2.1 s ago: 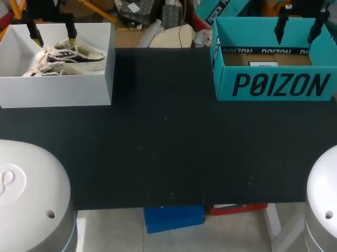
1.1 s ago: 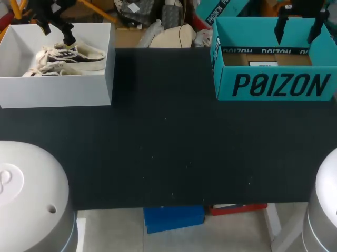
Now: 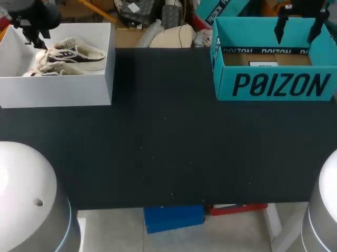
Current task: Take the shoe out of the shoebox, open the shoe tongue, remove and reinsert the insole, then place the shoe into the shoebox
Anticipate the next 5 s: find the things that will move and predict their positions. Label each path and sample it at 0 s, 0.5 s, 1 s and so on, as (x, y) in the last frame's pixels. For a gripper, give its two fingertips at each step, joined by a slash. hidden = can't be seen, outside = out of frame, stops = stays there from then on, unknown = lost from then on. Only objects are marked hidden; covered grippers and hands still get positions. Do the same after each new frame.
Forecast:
black and white canvas sneaker: (56, 77) (56, 77) (56, 77) (56, 77) (56, 77) (57, 77) (58, 65) (62, 46) (89, 53) (123, 92) (142, 111)
robot's left gripper: (48, 39)/(46, 48) (50, 41)/(48, 51) (52, 52)/(50, 61) (64, 58)/(62, 66) (72, 68)/(71, 72) (70, 74)/(70, 75) (67, 61)/(67, 61) (69, 35)/(69, 36) (98, 38)/(98, 39) (135, 79)/(135, 80) (152, 100)/(152, 100)

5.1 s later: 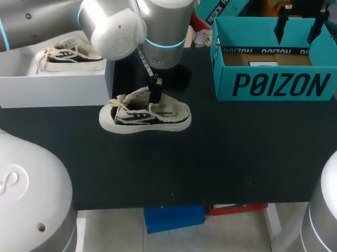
black and white canvas sneaker: (145, 113) (156, 126) (161, 132) stops
robot's left gripper: (155, 102)/(154, 103) (166, 119)/(166, 120) (180, 118)/(178, 128) (169, 100)/(161, 120) (132, 96)/(122, 117) (129, 98)/(119, 119) (128, 91)/(120, 113) (126, 97)/(120, 119) stops
robot's right gripper: (279, 43)/(306, 42) (279, 43)/(306, 42) (279, 43)/(306, 42) (279, 43)/(306, 42) (279, 43)/(306, 42) (279, 43)/(306, 42) (279, 43)/(306, 42) (279, 43)/(306, 42) (279, 43)/(306, 42) (250, 65)/(274, 61) (224, 102)/(241, 87)

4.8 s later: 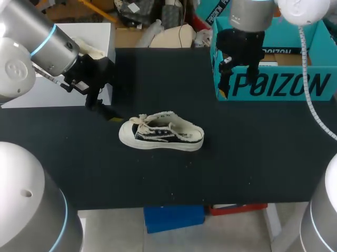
robot's right gripper: (225, 97)/(246, 86) (218, 109)/(229, 91) (210, 114)/(215, 93) (210, 114)/(215, 93) (197, 122)/(201, 99) (195, 127)/(199, 104) (193, 126)/(197, 103) (198, 132)/(203, 110) (198, 138)/(202, 116) (196, 142)/(200, 120) (192, 146)/(196, 125)

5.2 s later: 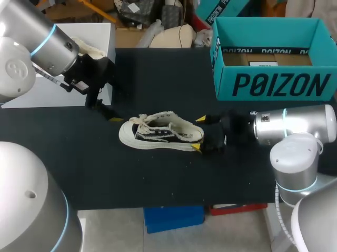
robot's left gripper: (127, 98)/(122, 119) (127, 98)/(122, 119) (127, 98)/(122, 119) (132, 87)/(133, 107) (138, 93)/(145, 111) (140, 91)/(155, 106) (134, 95)/(159, 103) (134, 102)/(163, 104) (148, 111)/(176, 115) (151, 115)/(177, 124) (151, 120)/(173, 131)
robot's right gripper: (191, 146)/(195, 125) (189, 147)/(193, 127) (186, 148)/(190, 130) stops

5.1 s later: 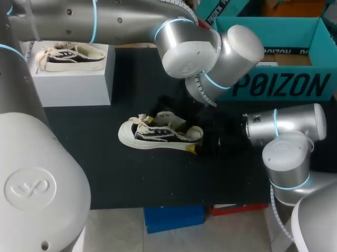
robot's left gripper: (150, 121)/(172, 132) (157, 124)/(162, 128) (162, 122)/(163, 123) (147, 115)/(147, 115) (132, 119)/(133, 119) (117, 119)/(131, 122) (105, 122)/(130, 127) (128, 106)/(145, 112) (158, 102)/(158, 102) (161, 105)/(161, 105) (164, 106)/(164, 106)

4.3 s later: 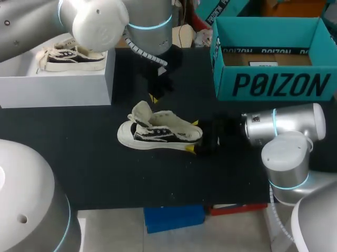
robot's left gripper: (159, 102)/(159, 102) (162, 105)/(162, 105) (169, 113)/(169, 113) (171, 118)/(171, 118) (171, 117)/(171, 117) (170, 119)/(170, 119) (168, 126)/(168, 126) (171, 135)/(171, 135) (172, 143)/(172, 143) (173, 143)/(173, 144) (172, 138)/(170, 145)

